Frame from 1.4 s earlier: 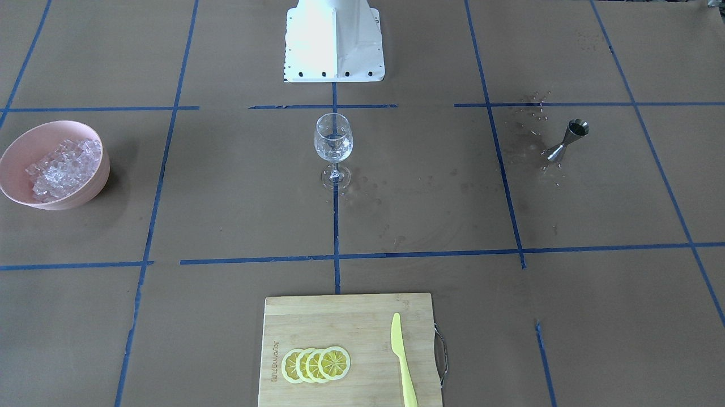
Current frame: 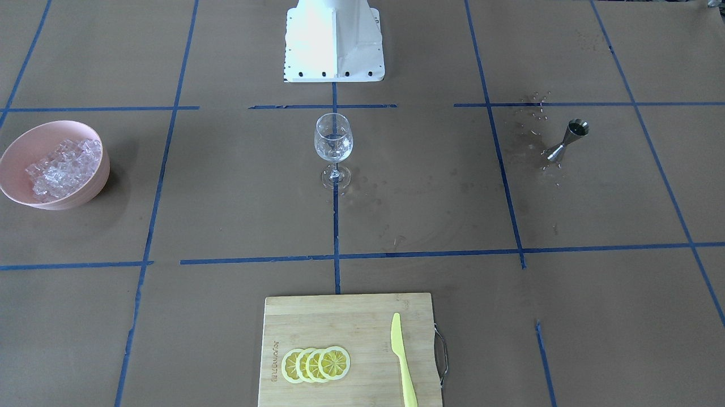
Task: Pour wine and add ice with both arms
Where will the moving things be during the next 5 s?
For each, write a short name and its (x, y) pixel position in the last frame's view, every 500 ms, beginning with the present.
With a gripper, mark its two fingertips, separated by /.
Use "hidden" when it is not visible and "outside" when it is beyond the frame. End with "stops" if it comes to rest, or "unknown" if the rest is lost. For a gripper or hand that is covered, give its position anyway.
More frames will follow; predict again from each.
robot's left gripper: outside outside (711, 157)/(669, 142) (637, 130)/(602, 112) (602, 119)/(571, 99) (577, 126)/(545, 112) (573, 129)/(541, 119) (597, 136)/(563, 130) (600, 138)/(564, 133) (592, 141)/(556, 136) (588, 147)/(554, 143)

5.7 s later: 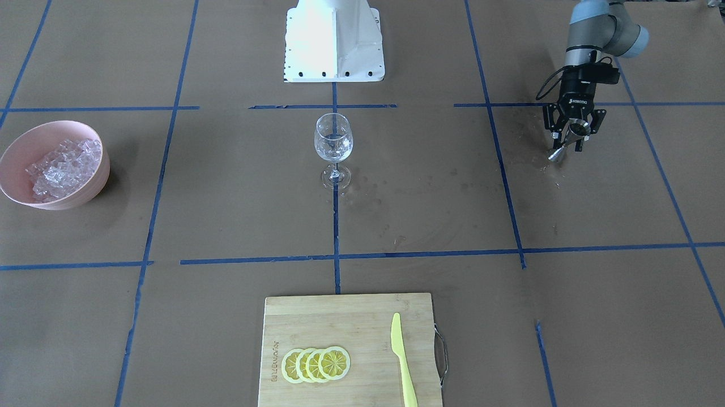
steel jigger: (568, 140) (568, 140) (568, 140) (551, 137) (513, 131) (474, 124) (438, 120) (403, 116) (381, 111) (372, 108) (366, 107)
robot's left gripper: (578, 152)/(556, 149) (579, 152)/(558, 149) (575, 152)/(558, 150) (561, 147)/(552, 146) (508, 139)/(499, 136) (470, 138)/(461, 135) (439, 147)/(429, 144) (392, 136)/(383, 132) (384, 129)/(375, 125) (372, 125)/(363, 121) (368, 124)/(360, 120)
robot's right gripper: outside outside outside outside outside (102, 166)/(59, 181) (124, 163)/(84, 178) (119, 166)/(79, 180) (116, 167)/(76, 181) stops

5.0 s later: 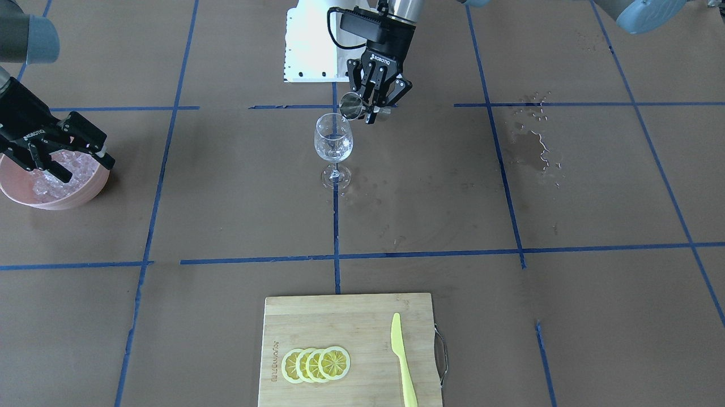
steel jigger: (366, 107) (362, 107) (362, 107) (362, 107) (365, 108) (375, 109) (385, 111) (410, 117) (461, 131) (529, 148) (557, 153)
robot's left gripper: (368, 124)/(360, 120) (366, 123)/(359, 119) (366, 121)/(360, 117) (370, 121)/(364, 117) (369, 122)/(364, 119) (371, 120)/(365, 117) (386, 117)/(379, 114) (412, 131)/(402, 128) (469, 147)/(459, 145) (539, 167)/(530, 165) (564, 167)/(555, 166)
robot's right gripper: (112, 167)/(72, 179) (111, 166)/(71, 179) (110, 166)/(70, 178) (110, 167)/(69, 179) (108, 167)/(68, 178) (106, 168)/(66, 179) (91, 171)/(51, 179) (75, 165)/(35, 170) (71, 163)/(32, 168) (69, 165)/(29, 169) (66, 165)/(26, 169)

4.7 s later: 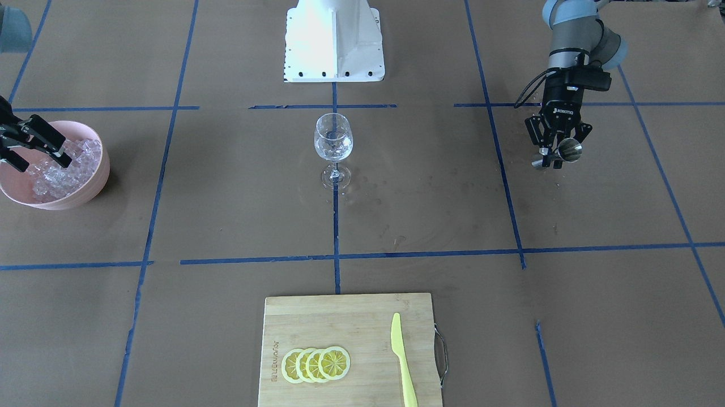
robot's left gripper: (555, 169)/(546, 168) (560, 165)/(551, 164) (552, 164)/(544, 162) (551, 164)/(543, 163) (551, 163)/(542, 162) (551, 163)/(541, 161) (552, 162)/(540, 161) (555, 162)/(536, 159) (560, 157)/(524, 152) (556, 153)/(520, 145) (556, 143)/(520, 134)

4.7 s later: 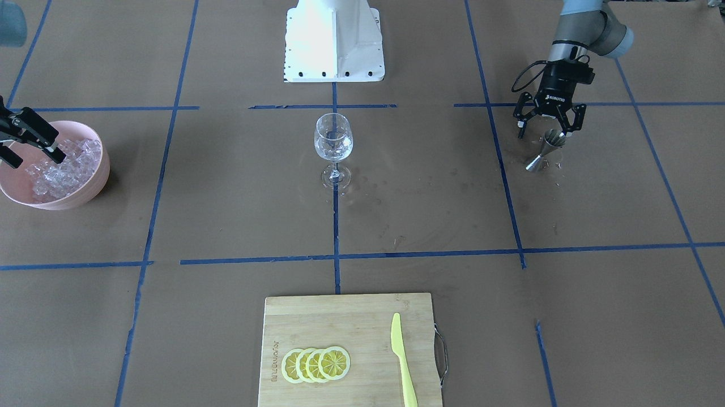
clear ice cube: (52, 172) (52, 172) (52, 172) (52, 172) (52, 172) (52, 172) (52, 172) (44, 167) (33, 160) (83, 151) (216, 141)
robot's left gripper: (557, 148)/(520, 140) (557, 139)/(522, 129) (570, 134)/(536, 124) (612, 135)/(573, 126) (649, 141)/(608, 129) (649, 143)/(610, 128) stops
robot's right gripper: (61, 161)/(21, 166) (61, 160)/(21, 164) (61, 160)/(20, 164) (60, 160)/(20, 164) (51, 160)/(11, 162) (57, 169)/(18, 168) (74, 172)/(36, 170) (69, 175)/(46, 174) (56, 167)/(47, 167) (73, 159)/(65, 159) (226, 145)/(217, 144)

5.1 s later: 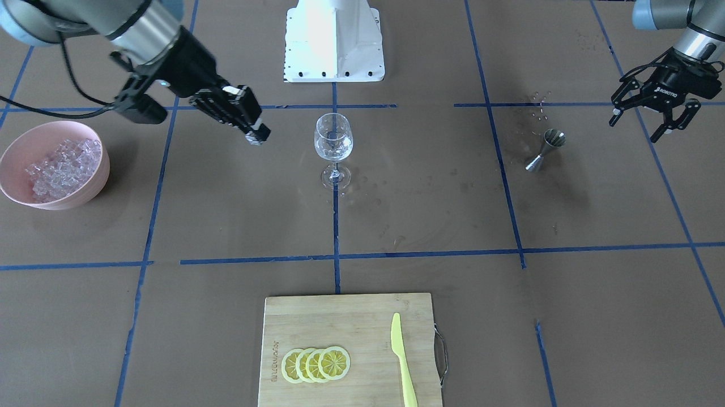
clear ice cube: (254, 138) (285, 130) (315, 123) (333, 124) (333, 136) (333, 147) stops
robot's left gripper: (651, 141)/(612, 126) (650, 141)/(611, 127) (649, 141)/(611, 127) (650, 140)/(611, 126) (652, 139)/(613, 125) (697, 151)/(653, 138) outside/(698, 154) outside/(698, 146) outside/(699, 143) outside/(703, 141) outside/(705, 138)
robot's right gripper: (265, 137)/(256, 137) (333, 122)/(323, 122) (338, 120)/(328, 120) (345, 118)/(322, 118) (311, 123)/(275, 120) (128, 170)/(91, 165) outside outside outside stops

